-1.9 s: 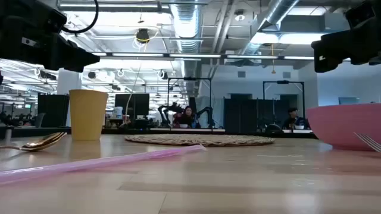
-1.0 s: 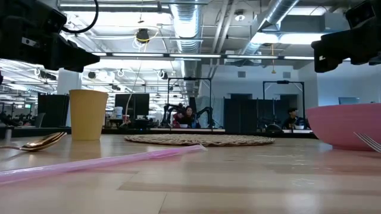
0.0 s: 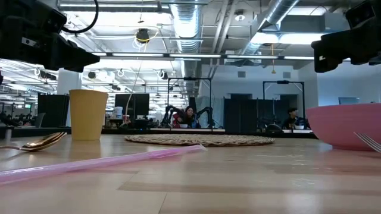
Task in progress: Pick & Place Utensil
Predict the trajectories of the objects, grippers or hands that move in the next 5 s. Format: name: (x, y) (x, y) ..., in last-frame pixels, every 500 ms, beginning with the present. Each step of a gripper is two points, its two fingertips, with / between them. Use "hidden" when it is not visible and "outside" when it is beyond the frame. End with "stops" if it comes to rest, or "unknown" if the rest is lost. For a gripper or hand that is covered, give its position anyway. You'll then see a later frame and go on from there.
pink bowl: (356, 126) (356, 126) (356, 126) (356, 126) (356, 126) (356, 126) (356, 126) (356, 126) (357, 126) (357, 125) (288, 96)
robot's left gripper: (98, 59)/(98, 59) (98, 59)/(98, 59) (98, 59)/(98, 59) (99, 59)/(98, 59) (101, 49)/(101, 49) (110, 22)/(106, 17) (129, 6)/outside stops
robot's right gripper: (320, 42)/(312, 46) (320, 42)/(312, 46) (320, 42)/(312, 46) (320, 42)/(312, 46) (320, 8)/(313, 13) outside/(299, 11) (300, 19)/(292, 34) (327, 63)/(324, 74) (329, 102)/(332, 106) (340, 123)/(342, 124) (311, 95)/(311, 95)

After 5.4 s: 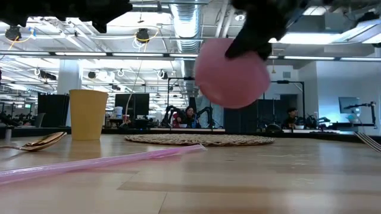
pink bowl: (232, 73) (220, 90) (208, 107) (202, 120) stops
robot's left gripper: (132, 7)/(129, 0) (134, 11)/(131, 5) (135, 14)/(132, 8) (135, 14)/(132, 8) (135, 14)/(132, 8) (135, 14)/(132, 8) (135, 16)/(132, 9) (142, 34)/(143, 29) (161, 50)/(160, 43) (83, 92)/(81, 78) outside
robot's right gripper: (225, 59)/(225, 59) (199, 93)/(199, 93) (200, 107)/(201, 107) (201, 107)/(202, 107) (201, 73)/(201, 76) (221, 68)/(220, 70) (241, 41)/(238, 44) (247, 56)/(244, 58) (249, 68)/(248, 70) (249, 73)/(248, 76) (248, 71)/(247, 74)

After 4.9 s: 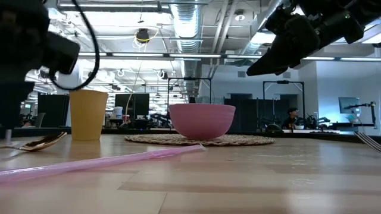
green-handled spoon: (27, 144) (28, 144) (42, 135) (108, 89) (164, 57) (180, 83) (192, 81) (188, 90) (185, 93) (184, 92) (198, 103)
robot's left gripper: (10, 125)/(11, 115) outside (8, 140)/(8, 140) (141, 53)/(141, 52) (173, 65)/(173, 65) (187, 95)/(187, 94) (195, 87)/(195, 87) (190, 96)/(191, 94) (188, 101)/(191, 96) (188, 100)/(191, 95) (191, 86)/(194, 81)
robot's right gripper: (248, 71)/(247, 74) (248, 72)/(247, 74) (248, 73)/(247, 75) (244, 67)/(244, 69) (240, 58)/(240, 61) (236, 58)/(236, 59) (212, 81)/(212, 81) (199, 104)/(199, 104) (198, 109)/(198, 109) (201, 115)/(201, 115) (200, 114)/(200, 114)

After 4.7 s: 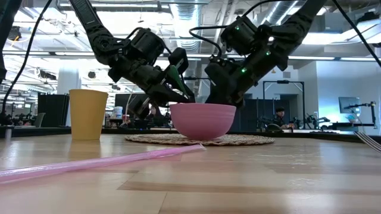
green-handled spoon: (185, 93) (207, 110) stops
orange-handled fork: (373, 144) (373, 144) (373, 144) (373, 144) (373, 144) (373, 144) (373, 144) (373, 144) (364, 135) (323, 90) (284, 58)
robot's left gripper: (188, 100)/(192, 95) (191, 86)/(194, 81) (190, 58)/(192, 52) (182, 16)/(181, 10) (180, 12)/(179, 6) outside (175, 17)/(173, 15) stops
robot's right gripper: (200, 115)/(200, 115) (200, 114)/(200, 114) (200, 88)/(200, 88) (230, 50)/(230, 50) (280, 67)/(280, 67) outside outside outside outside outside (247, 60)/(247, 60)

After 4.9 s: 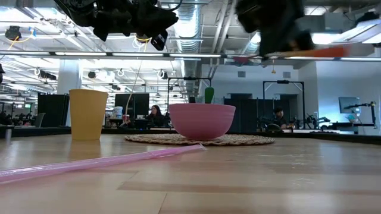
orange-handled fork: (289, 55) (260, 72) (232, 90) (214, 100) (217, 104) (219, 107) stops
robot's left gripper: (176, 18)/(174, 16) (176, 18)/(174, 16) (172, 28)/(170, 26) (171, 30)/(170, 27) (171, 29)/(170, 27) (171, 29)/(170, 27) (172, 29)/(170, 27) (180, 40)/(179, 38) (187, 15)/(186, 13) (194, 23)/(194, 17) (155, 64)/(157, 62)
robot's right gripper: (263, 58)/(263, 58) (226, 89)/(226, 89) (208, 100)/(208, 100) (209, 101)/(210, 102) (208, 101)/(211, 104) (206, 100)/(210, 104) (207, 73)/(209, 77) (234, 43)/(235, 45) (248, 57)/(248, 59) (235, 45)/(234, 47) (228, 32)/(227, 33)

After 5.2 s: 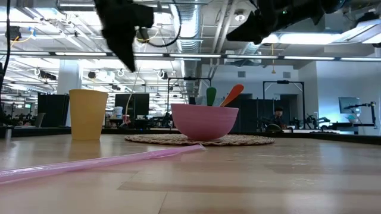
yellow cup: (88, 115) (88, 115) (95, 110) (126, 93) (143, 103) (159, 112) (167, 116) stops
robot's left gripper: (133, 71)/(134, 70) (99, 86)/(100, 86) (89, 98)/(90, 98) (137, 64)/(137, 64) (165, 85)/(165, 85) (169, 100)/(169, 100) (173, 98)/(174, 98) (181, 65)/(183, 64) (152, 36)/(152, 27) (158, 98)/(160, 91) (163, 151)/(164, 149)
robot's right gripper: (227, 36)/(227, 37) (223, 39)/(223, 41) (222, 42)/(222, 43) (219, 34)/(219, 36) (219, 33)/(219, 35) (219, 34)/(219, 35) (219, 34)/(219, 35) (219, 34)/(219, 36) (221, 39)/(221, 40) (221, 38)/(220, 39) (224, 45)/(223, 46)

